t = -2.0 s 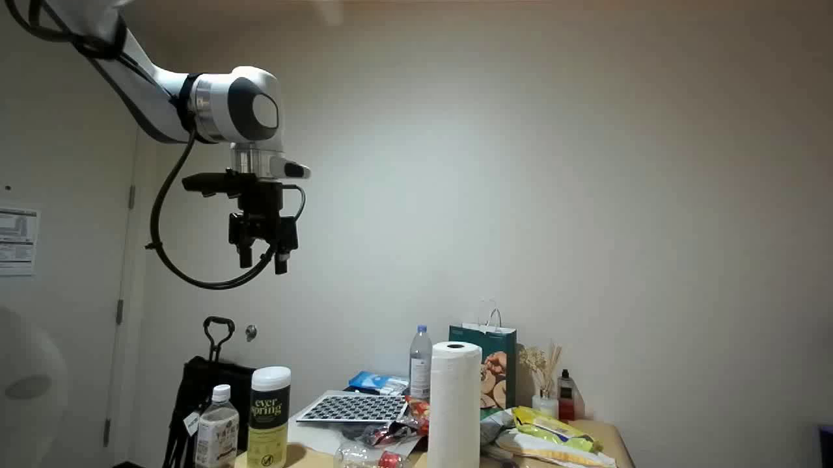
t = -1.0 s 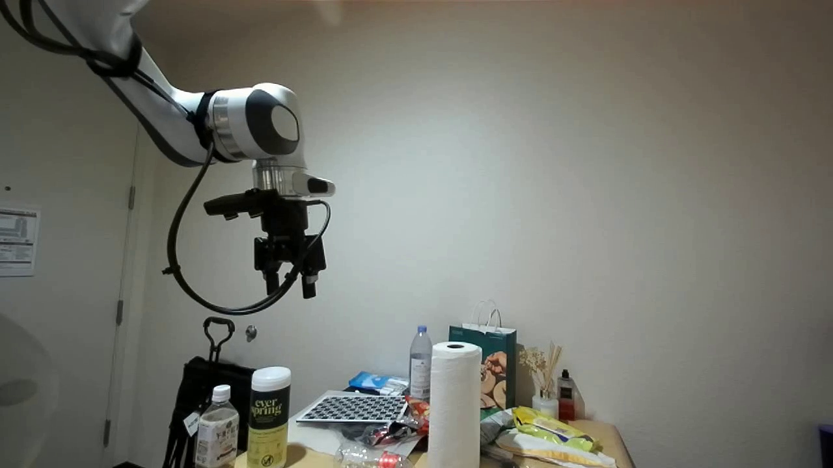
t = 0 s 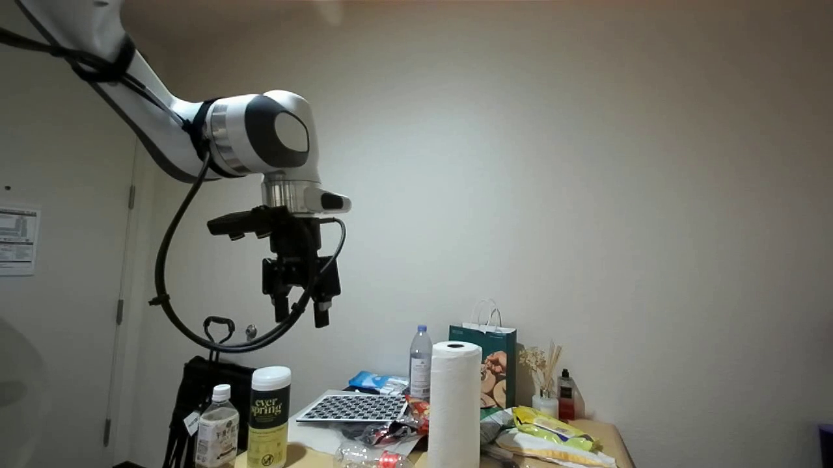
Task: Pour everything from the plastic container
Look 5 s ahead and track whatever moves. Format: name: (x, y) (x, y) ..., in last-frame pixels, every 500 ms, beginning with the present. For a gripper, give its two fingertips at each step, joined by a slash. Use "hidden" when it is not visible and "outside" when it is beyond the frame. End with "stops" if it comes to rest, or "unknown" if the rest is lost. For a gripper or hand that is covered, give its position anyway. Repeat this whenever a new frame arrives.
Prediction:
gripper: (321, 326)/(285, 322) (346, 405)/(302, 389) (349, 413)/(305, 396) (386, 456)/(331, 442) outside outside outside outside outside outside outside

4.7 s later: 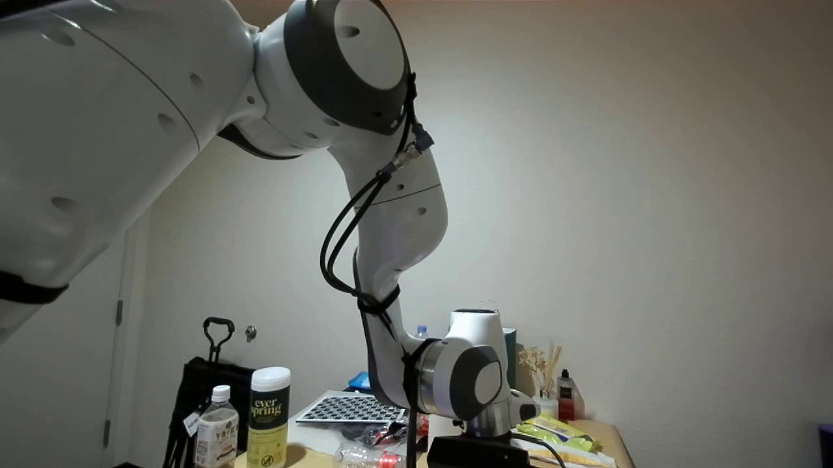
clear plastic container: hidden hidden hidden (436, 456) (439, 458) (434, 460) (417, 451) (397, 437) (377, 424) (388, 427) (390, 413)
gripper: outside outside outside (471, 435)/(467, 435) (475, 442)/(471, 442) (466, 448)/(462, 448) (465, 450)/(461, 450) (448, 427)/(444, 428) (410, 390)/(407, 391) (423, 391)/(420, 392) (420, 377)/(417, 379)

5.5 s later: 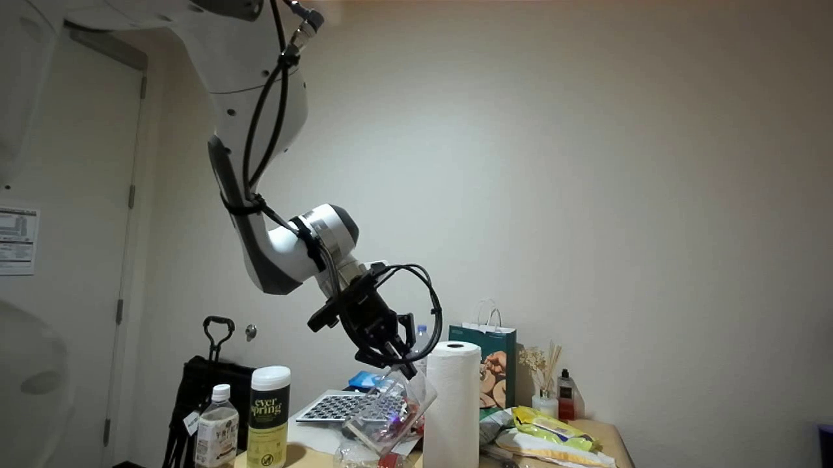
clear plastic container: (388, 411) (356, 408) (354, 408) (354, 414) (354, 419) (359, 405) (364, 390) (365, 390) (366, 387) (371, 373) (370, 372)
small red packet: (396, 423) (365, 421) (362, 421) (362, 428) (364, 435) (368, 424) (372, 414) (373, 415) (374, 414) (370, 405) (361, 410)
gripper: (416, 375)/(413, 377) (379, 368)/(376, 371) (373, 362)/(371, 365) (371, 371)/(369, 374) (366, 379)/(364, 383) (368, 357)/(367, 361) (365, 347)/(364, 351) (364, 354)/(363, 357) (364, 353)/(364, 356) (364, 340)/(364, 343) (361, 339)/(362, 342)

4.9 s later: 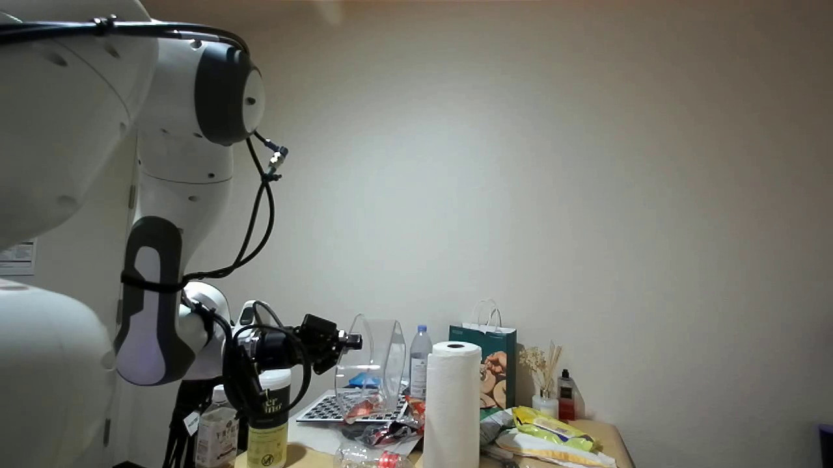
clear plastic container: (370, 372) (370, 372) (368, 374) (366, 384) (364, 375) (364, 384) (364, 427) (362, 436) (359, 448) hidden hidden
small red packet: (362, 409) (356, 417) (362, 432) (366, 435) (369, 436) (370, 436) (370, 436) (370, 436) (370, 436) hidden hidden
gripper: (361, 339)/(362, 342) (361, 340)/(361, 343) (360, 343)/(360, 346) (360, 350)/(360, 353) (367, 345)/(366, 348) (382, 333)/(380, 337) (389, 392)/(386, 395) (390, 404)/(387, 407) (382, 449)/(378, 452) (385, 461)/(382, 463) (393, 460)/(389, 462)

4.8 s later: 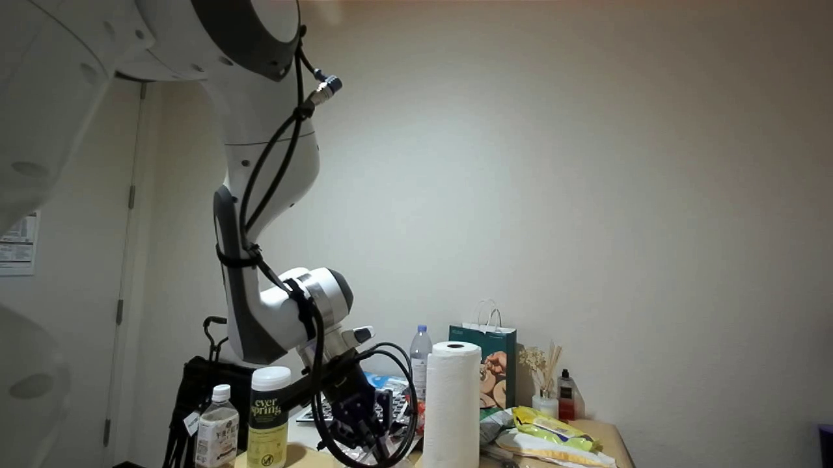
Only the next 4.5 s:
clear plastic container: hidden hidden (394, 456) hidden hidden hidden hidden hidden hidden (377, 455)
gripper: (387, 459)/(384, 461) (406, 462)/(403, 464) (425, 443)/(421, 445) outside outside outside outside outside outside (445, 406)/(414, 434)

